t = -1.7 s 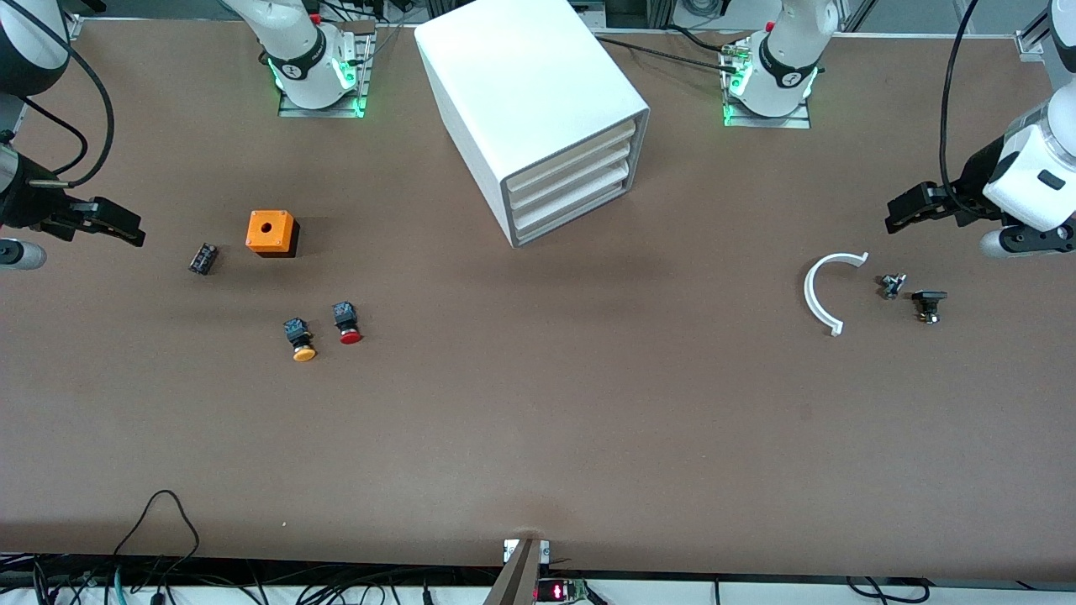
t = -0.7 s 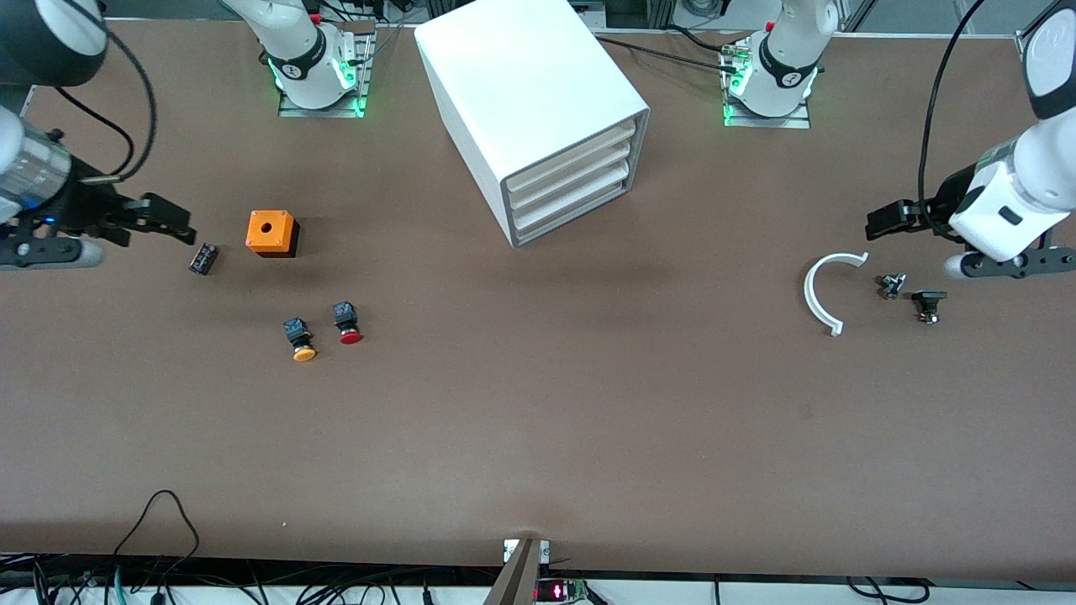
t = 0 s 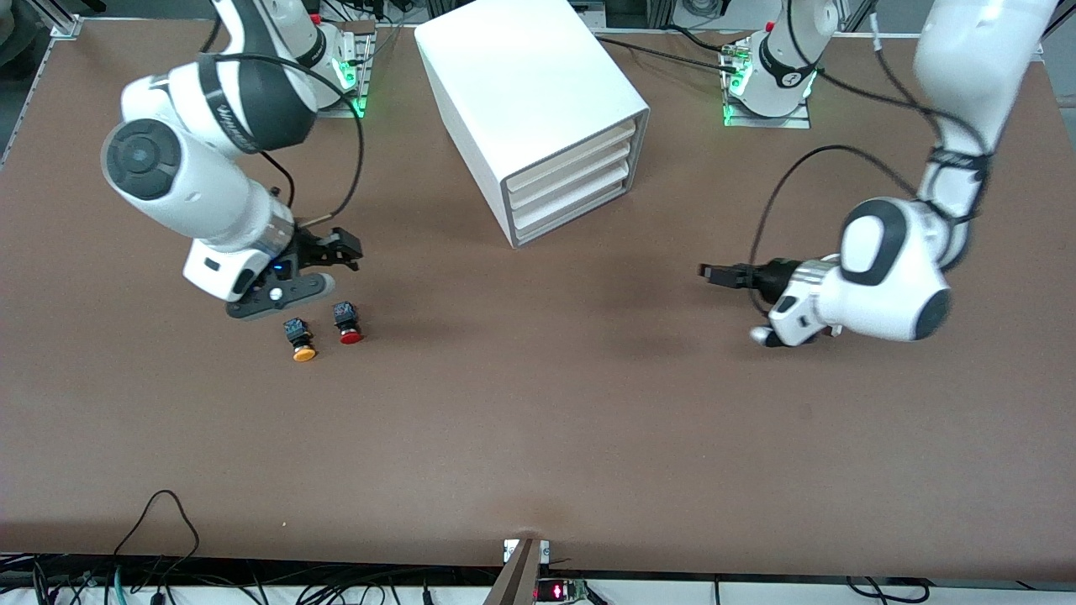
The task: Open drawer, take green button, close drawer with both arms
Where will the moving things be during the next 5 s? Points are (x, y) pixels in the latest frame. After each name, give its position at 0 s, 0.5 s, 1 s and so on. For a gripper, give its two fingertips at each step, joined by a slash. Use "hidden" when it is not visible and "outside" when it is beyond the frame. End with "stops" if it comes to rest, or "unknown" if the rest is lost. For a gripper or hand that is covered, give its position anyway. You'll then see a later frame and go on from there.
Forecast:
white drawer: (546, 165) (546, 165) (546, 165) (546, 165) (557, 180) (582, 217) (590, 229) stops
robot's left gripper: (702, 268)/(736, 268) (615, 215)/(640, 223) (587, 184)/(611, 197) (578, 179)/(603, 194) (581, 186)/(592, 195) (621, 250)/(631, 258) (690, 298)/(720, 320) (912, 246)/(961, 273) (935, 228)/(997, 241) (914, 231)/(978, 244) (916, 224)/(981, 237)
robot's right gripper: (297, 284)/(352, 267) (361, 296)/(412, 272) (375, 300)/(426, 277) (385, 296)/(435, 272) (388, 298)/(439, 274) (399, 298)/(450, 272) (497, 276)/(539, 240) (553, 269)/(571, 223) (570, 262)/(576, 217) stops

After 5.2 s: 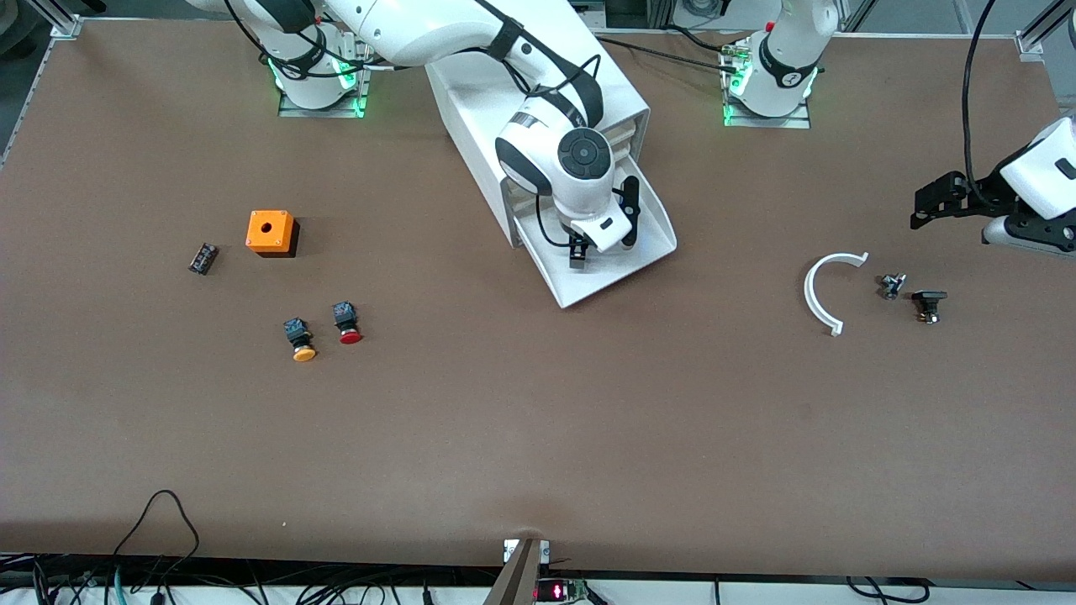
white drawer: (590, 229) (590, 229) (590, 229) (590, 229) (590, 229) (590, 229) (573, 204) (553, 174) (546, 165) stops
green button: hidden hidden (592, 252) (521, 303) hidden hidden (395, 344) stops
robot's left gripper: (915, 224)/(980, 237) (909, 226)/(973, 240) (887, 236)/(947, 250) (856, 251)/(913, 260) (712, 310)/(760, 304) (650, 306)/(691, 297) (607, 259)/(648, 253) (581, 207)/(622, 206) (597, 227)/(639, 222) (729, 291)/(775, 278) (870, 220)/(931, 217)
robot's right gripper: (576, 260)/(580, 220) (578, 257)/(580, 234) (579, 263)/(580, 245) (529, 308)/(539, 291) (412, 345)/(429, 332) (373, 346)/(392, 339) (376, 340)/(410, 334) (344, 331)/(394, 327) (249, 306)/(305, 309) (104, 255)/(168, 268) (70, 247)/(137, 257)

